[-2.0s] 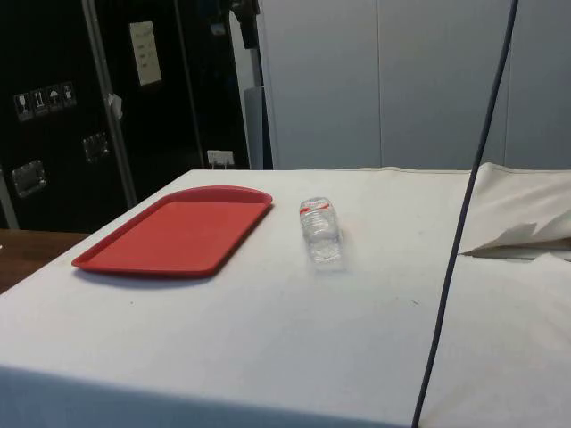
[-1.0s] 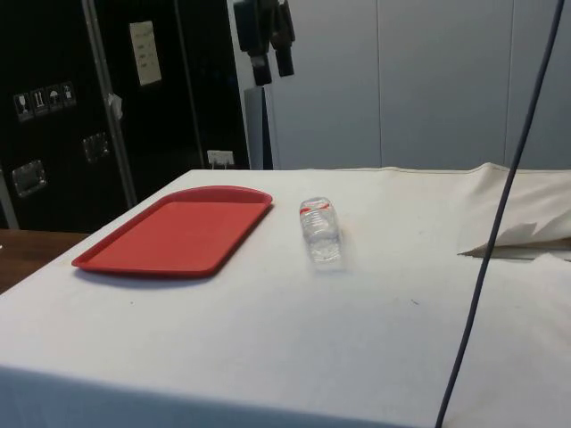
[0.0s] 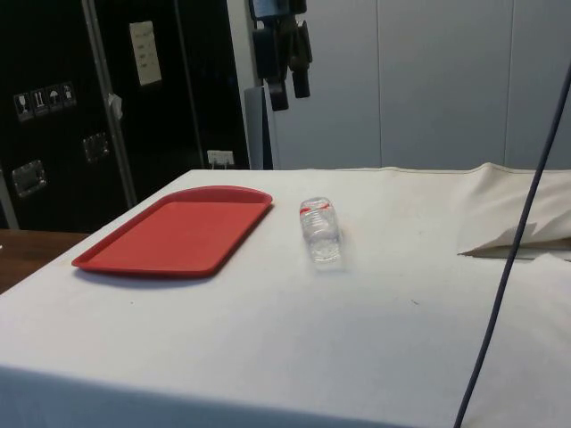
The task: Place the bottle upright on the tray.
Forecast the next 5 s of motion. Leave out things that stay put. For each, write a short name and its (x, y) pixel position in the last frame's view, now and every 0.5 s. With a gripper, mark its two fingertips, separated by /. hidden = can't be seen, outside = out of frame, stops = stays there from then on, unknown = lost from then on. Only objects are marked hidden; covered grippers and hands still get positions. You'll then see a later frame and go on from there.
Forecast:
black two-finger gripper: (280, 109)/(302, 95) (278, 119)/(301, 105) (277, 132)/(303, 116) (277, 141)/(307, 123) (276, 146)/(310, 128) (272, 150)/(310, 130) (269, 151)/(310, 132) (267, 154)/(311, 134) (265, 156)/(312, 136) (263, 162)/(311, 144) (262, 170)/(312, 152)

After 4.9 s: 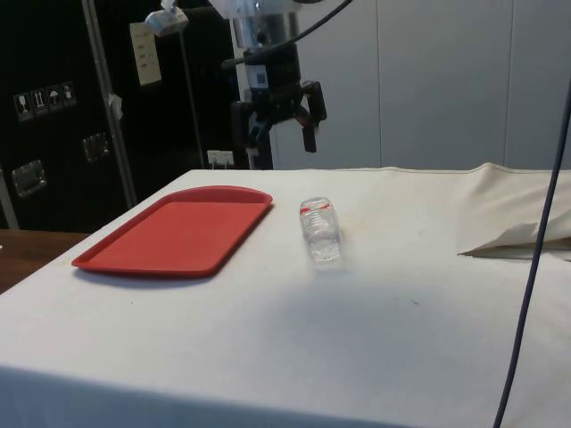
black two-finger gripper: (260, 169)/(310, 151) (266, 176)/(318, 158) (267, 179)/(321, 162) (269, 183)/(324, 166) (273, 184)/(328, 169) (277, 185)/(333, 171) (278, 183)/(333, 171) (279, 180)/(334, 170) (280, 178)/(335, 170) stops

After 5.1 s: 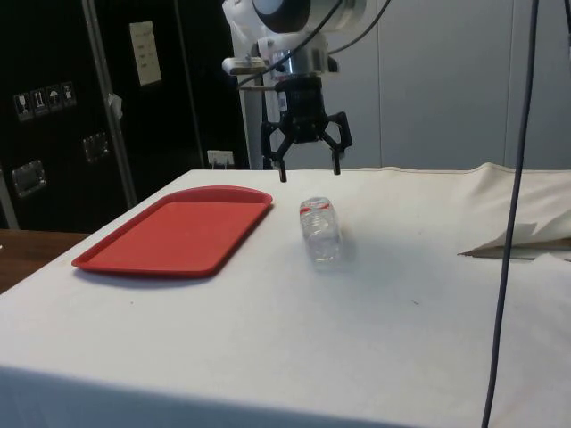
black two-finger gripper: (284, 181)/(337, 174) (283, 185)/(335, 176) (284, 190)/(336, 180) (285, 194)/(336, 185) (285, 197)/(337, 188) (286, 201)/(338, 192) (288, 205)/(338, 196) (289, 208)/(339, 200) (291, 210)/(341, 201) (293, 212)/(343, 203) (295, 215)/(345, 206)

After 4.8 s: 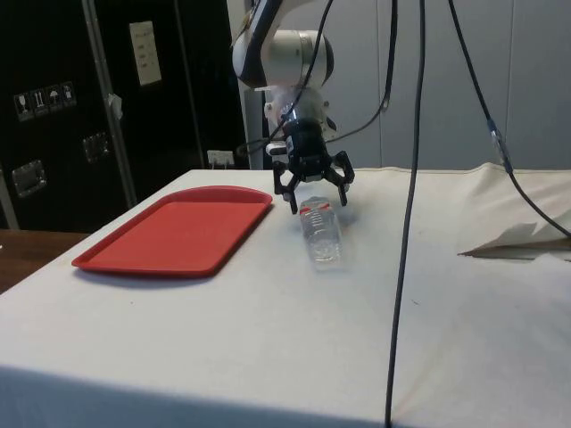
clear plastic bottle: (320, 228) (320, 228) (320, 228) (320, 228) (320, 228) (320, 229) (320, 229) (319, 229) (321, 229) (327, 229) (332, 227)
black two-finger gripper: (294, 213)/(344, 204) (295, 218)/(345, 209) (295, 222)/(345, 214) (296, 225)/(346, 216) (297, 225)/(347, 216) (298, 227)/(348, 219) (298, 228)/(349, 220) (298, 228)/(349, 220) (300, 228)/(348, 221) (308, 229)/(343, 223) (314, 230)/(340, 224)

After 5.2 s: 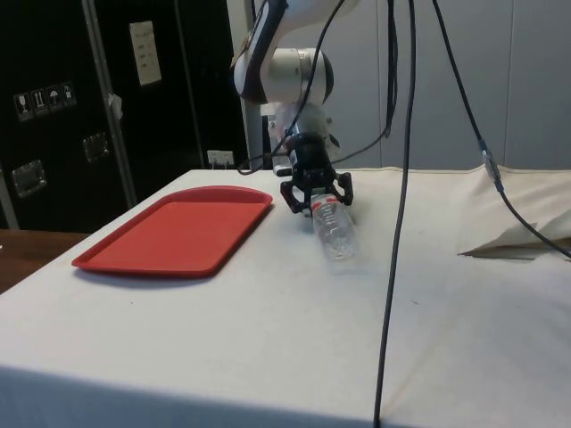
clear plastic bottle: (334, 226) (329, 203) (325, 180) (321, 159) (318, 147) (317, 144) (316, 144) (310, 156) (307, 162) (305, 167) (304, 162)
black two-finger gripper: (315, 229)/(341, 224) (311, 207)/(337, 202) (307, 184)/(333, 178) (303, 162)/(329, 157) (300, 149)/(326, 144) (300, 146)/(325, 141) (298, 145)/(323, 140) (292, 151)/(318, 147) (289, 155)/(315, 150) (288, 157)/(314, 152) (287, 152)/(313, 147)

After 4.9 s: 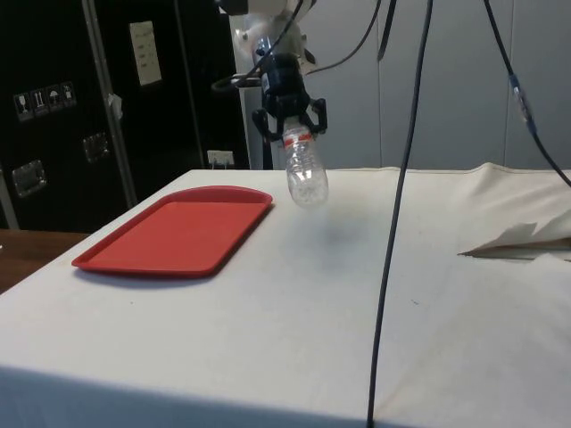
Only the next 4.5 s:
clear plastic bottle: (304, 166) (303, 144) (302, 121) (299, 98) (298, 75) (297, 50) (297, 46) (296, 57) (295, 71) (294, 78)
black two-finger gripper: (287, 156)/(313, 152) (285, 135)/(311, 131) (283, 113)/(309, 108) (281, 91)/(307, 86) (279, 70)/(306, 65) (277, 46)/(304, 42) (277, 44)/(304, 39) (277, 51)/(303, 45) (277, 61)/(302, 55) (276, 64)/(302, 59)

